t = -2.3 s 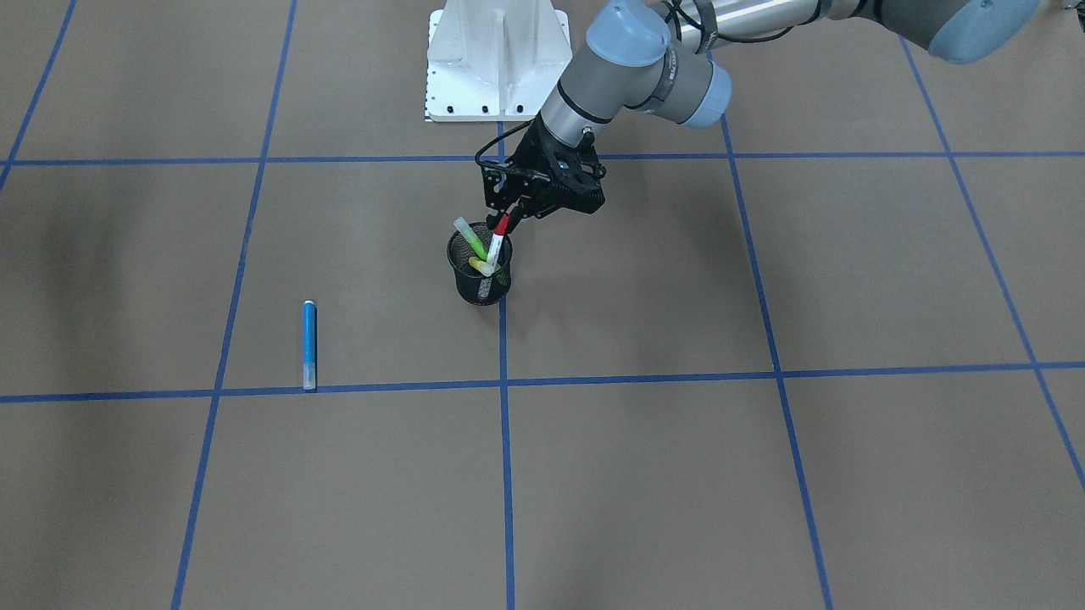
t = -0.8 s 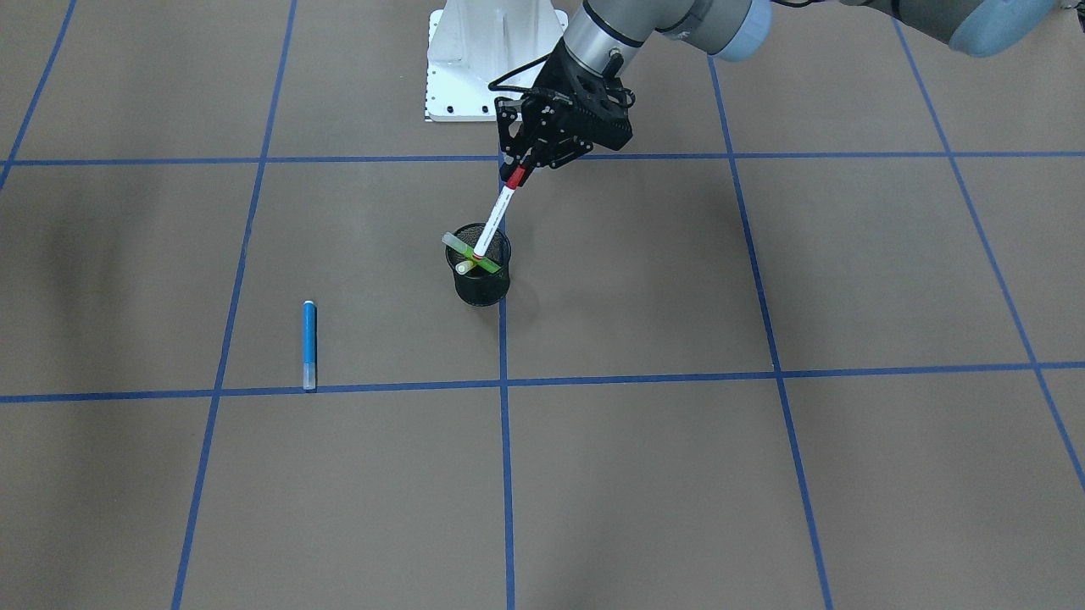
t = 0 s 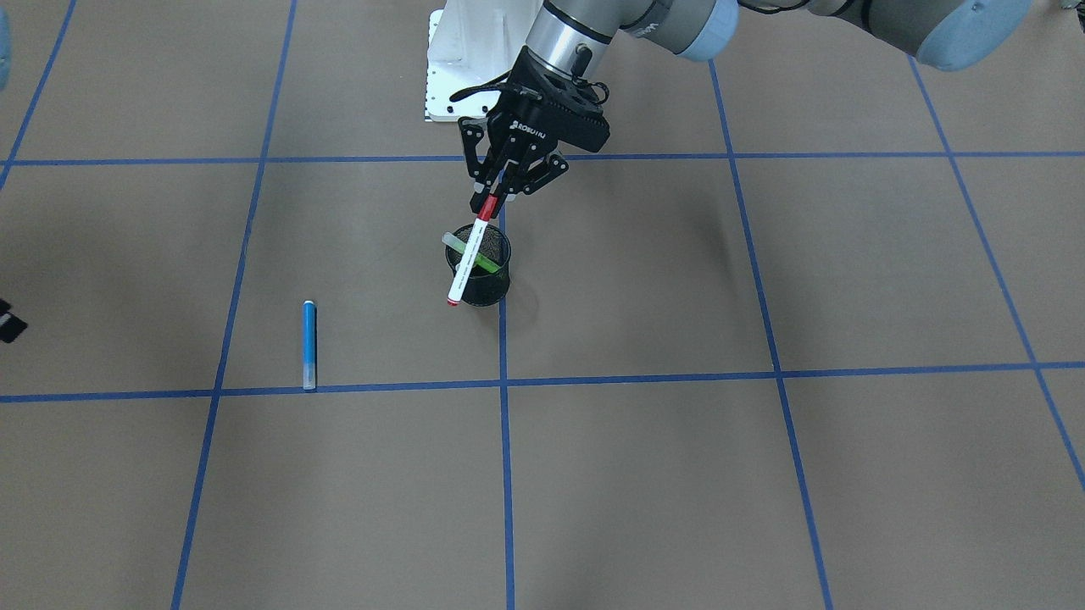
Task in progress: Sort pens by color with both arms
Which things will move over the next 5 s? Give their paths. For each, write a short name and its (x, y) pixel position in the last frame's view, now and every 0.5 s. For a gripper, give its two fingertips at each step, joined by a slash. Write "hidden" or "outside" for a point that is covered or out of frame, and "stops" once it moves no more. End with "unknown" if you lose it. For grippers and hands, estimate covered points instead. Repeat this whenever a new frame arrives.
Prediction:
red and white marker: (471, 251) (437, 289) (411, 319) (401, 333) (394, 340) (388, 347) (381, 354) stops
robot's left gripper: (490, 213)/(477, 209) (452, 257)/(439, 254) (421, 283)/(407, 281) (411, 295)/(398, 294) (391, 297)/(378, 296) (380, 303)/(367, 302) (382, 302)/(356, 301) (390, 280)/(317, 272) (433, 282)/(356, 268) (542, 292)/(466, 278) (626, 301)/(554, 289)
robot's right gripper: (16, 333)/outside (120, 331)/(44, 308) (95, 343)/(7, 337) (59, 344)/outside (41, 343)/outside (38, 343)/outside (38, 343)/outside (36, 344)/outside (27, 344)/outside (99, 352)/(12, 341) (292, 322)/(229, 286)

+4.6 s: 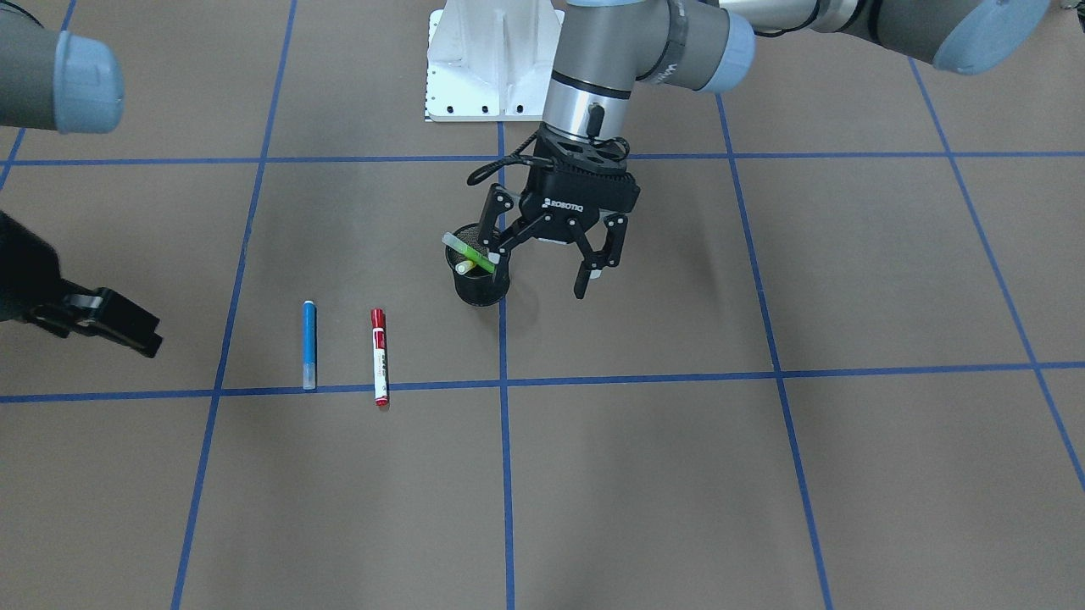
robot's left gripper: (572, 294)/(498, 282) (643, 303)/(572, 291) (695, 301)/(627, 291) (761, 296)/(694, 289) (832, 293)/(767, 286) (886, 291)/(817, 283) (923, 291)/(852, 282) (933, 292)/(862, 283) stops
robot's right gripper: (157, 347)/(76, 330) (325, 313)/(270, 269) (383, 297)/(361, 236) (393, 285)/(385, 224) (420, 271)/(408, 217) (428, 256)/(409, 208) (445, 236)/(426, 200) (451, 242)/(432, 213) (434, 264)/(417, 235) (428, 269)/(416, 238) (442, 262)/(431, 232)

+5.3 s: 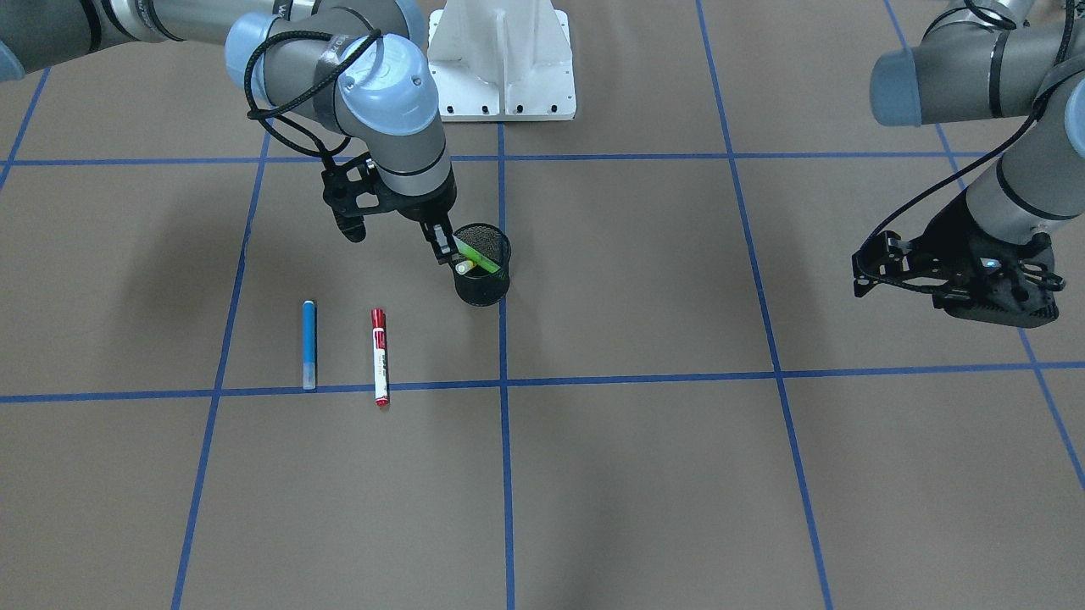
green highlighter: (473, 252) (473, 252) (473, 252) (475, 249) (479, 242) (482, 235) (486, 230) (488, 229) stops
yellow highlighter: (473, 268) (473, 268) (473, 268) (478, 262) (487, 250) (497, 238) (504, 230) stops
black mesh pen cup: (480, 264) (480, 264) (480, 264) (482, 260) (488, 251) (493, 241) (497, 236) stops
robot's left gripper: (932, 302)/(859, 290) (941, 303)/(867, 291) (944, 304)/(870, 293) (939, 304)/(864, 292) (940, 304)/(865, 292) (942, 303)/(867, 291) (946, 299)/(871, 288) (949, 298)/(874, 288) (951, 292)/(875, 282) stops
robot's right gripper: (446, 257)/(434, 227) (449, 251)/(438, 225) (459, 247)/(448, 224) (456, 248)/(445, 225) (457, 243)/(449, 227) (459, 239)/(454, 229) (465, 242)/(455, 221) (471, 237)/(461, 216) (472, 232)/(462, 212) (474, 224)/(469, 215) (477, 219)/(473, 210)

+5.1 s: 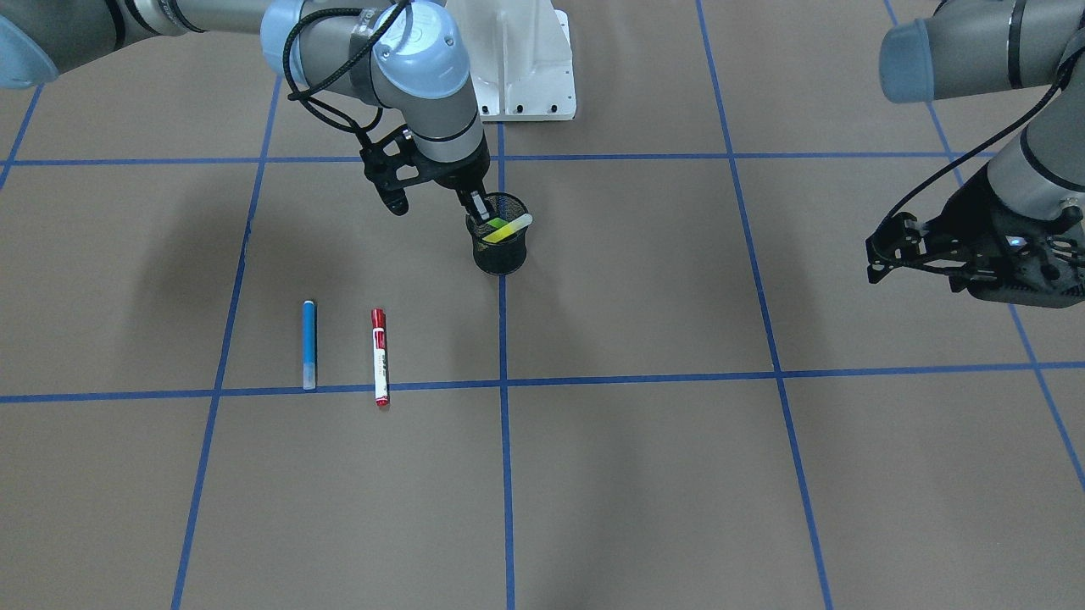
green highlighter: (493, 224) (484, 212) (450, 231) (400, 272) (356, 313) (408, 372) (418, 379) (424, 381) stops
robot's left gripper: (949, 286)/(873, 276) (949, 285)/(873, 276) (952, 283)/(875, 274) (960, 274)/(881, 267) (970, 270)/(890, 264) (969, 245)/(888, 240) (973, 241)/(891, 236) (972, 227)/(889, 223) stops
robot's right gripper: (478, 218)/(473, 209) (470, 200)/(465, 191) (435, 201)/(431, 191) (392, 222)/(388, 210) (327, 296)/(322, 286) (387, 351)/(379, 343) (424, 354)/(420, 347) (400, 364)/(401, 357) (407, 357)/(408, 351) (420, 343)/(421, 337) (420, 335)/(421, 329)

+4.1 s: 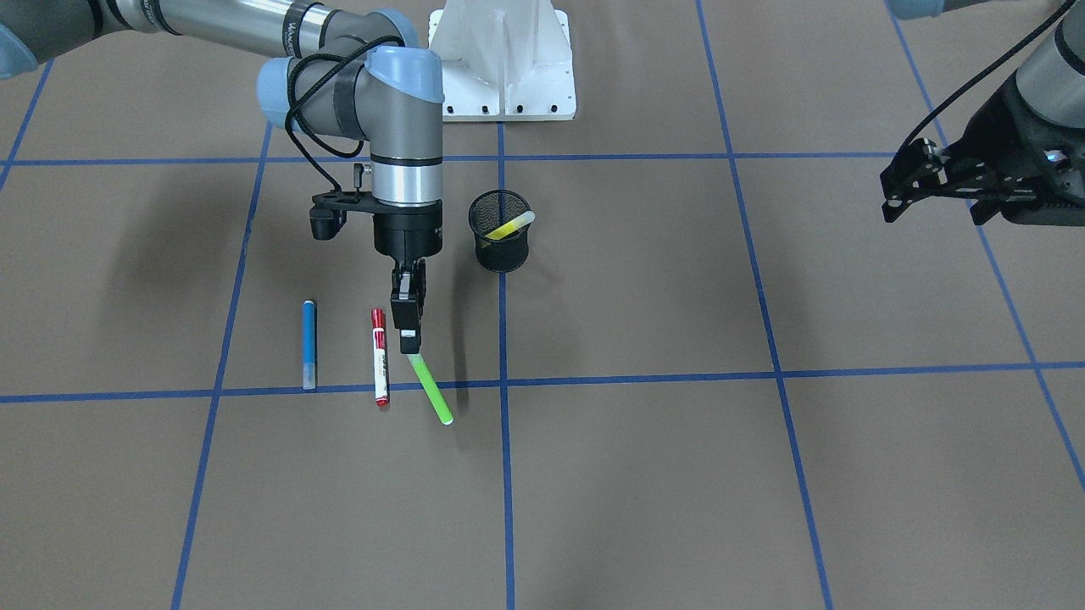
robot's left gripper: (971, 218)/(888, 215) (971, 220)/(888, 216) (972, 221)/(890, 218) (971, 220)/(889, 217) (971, 214)/(888, 210) (949, 217)/(870, 213) (845, 237)/(778, 232) (752, 234)/(692, 232) (739, 234)/(680, 231) (727, 229)/(669, 227) (670, 229)/(613, 224)
robot's right gripper: (410, 355)/(411, 349) (421, 341)/(422, 335) (420, 335)/(421, 329) (423, 336)/(426, 318) (425, 335)/(428, 315) (415, 344)/(412, 316) (460, 308)/(444, 277) (489, 270)/(473, 237) (488, 253)/(476, 217) (380, 301)/(366, 257) (258, 364)/(246, 314)

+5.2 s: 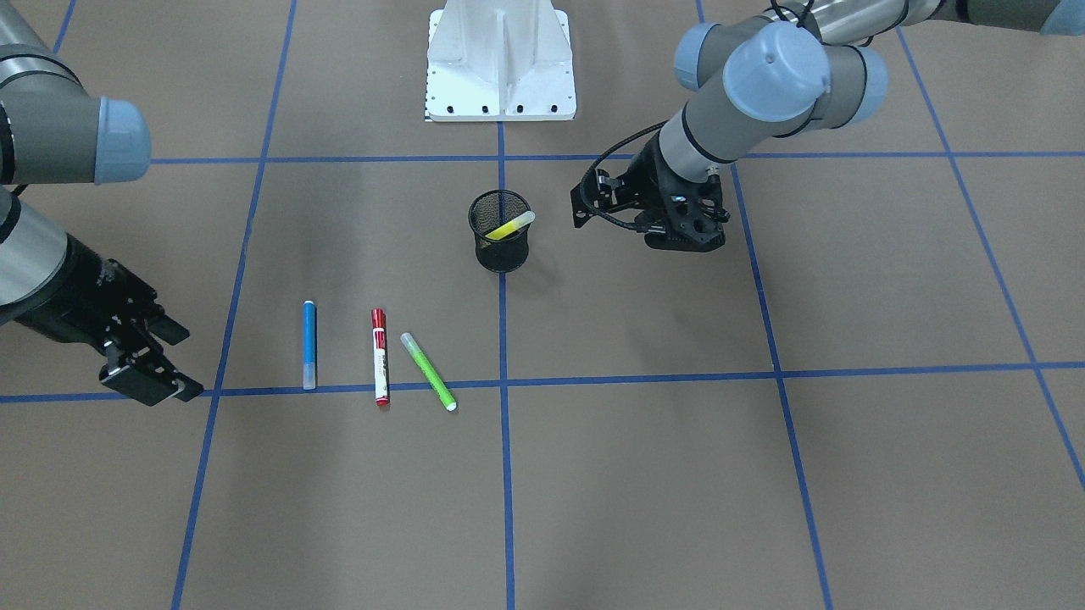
robot's left gripper: (638, 226)/(581, 221) (580, 219)/(527, 214) (556, 213)/(512, 208) (544, 210)/(511, 206) (538, 209)/(511, 206) (534, 209)/(513, 207) (532, 209)/(515, 207) (529, 209)/(518, 207) (528, 206)/(516, 205) (537, 210)/(512, 207) (538, 217)/(516, 214)
robot's right gripper: (202, 391)/(188, 341) (154, 399)/(96, 363) (203, 314)/(125, 309) (226, 274)/(151, 279) (232, 267)/(158, 268) (230, 268)/(156, 268) (231, 264)/(156, 264) (233, 259)/(157, 261) (234, 254)/(159, 256) stops

